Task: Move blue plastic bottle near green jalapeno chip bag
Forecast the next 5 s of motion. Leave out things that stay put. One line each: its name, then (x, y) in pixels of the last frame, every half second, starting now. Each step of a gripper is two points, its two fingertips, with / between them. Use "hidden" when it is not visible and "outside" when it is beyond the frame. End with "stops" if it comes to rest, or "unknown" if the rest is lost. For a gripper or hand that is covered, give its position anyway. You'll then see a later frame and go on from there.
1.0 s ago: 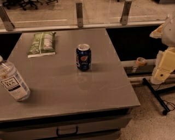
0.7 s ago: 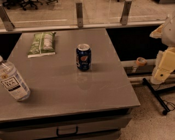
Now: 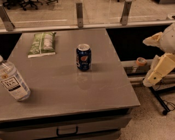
robot gripper: (144, 42)/(145, 84) (130, 47)/(130, 87) (114, 45)/(114, 87) (107, 48)/(104, 89) (89, 51)/(78, 91) (70, 54)/(48, 93) (57, 53)/(27, 94) (46, 55)/(10, 96) (39, 60)/(1, 103) (26, 67)/(0, 98) (14, 72)/(0, 90)

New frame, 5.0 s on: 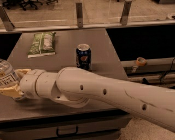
clear plastic tea bottle: (10, 78) (15, 72) (24, 64) (34, 56) (45, 47) (46, 44) (46, 43) stops
robot gripper: (14, 72)/(0, 90) (21, 67)/(6, 83) (31, 60)/(16, 74) (41, 52)/(27, 64) (51, 44)/(38, 54) (52, 42)/(39, 51) (54, 41)/(38, 52) (58, 41)/(35, 56) (65, 41)/(30, 63) (63, 47)/(23, 70) (59, 55)/(10, 81)

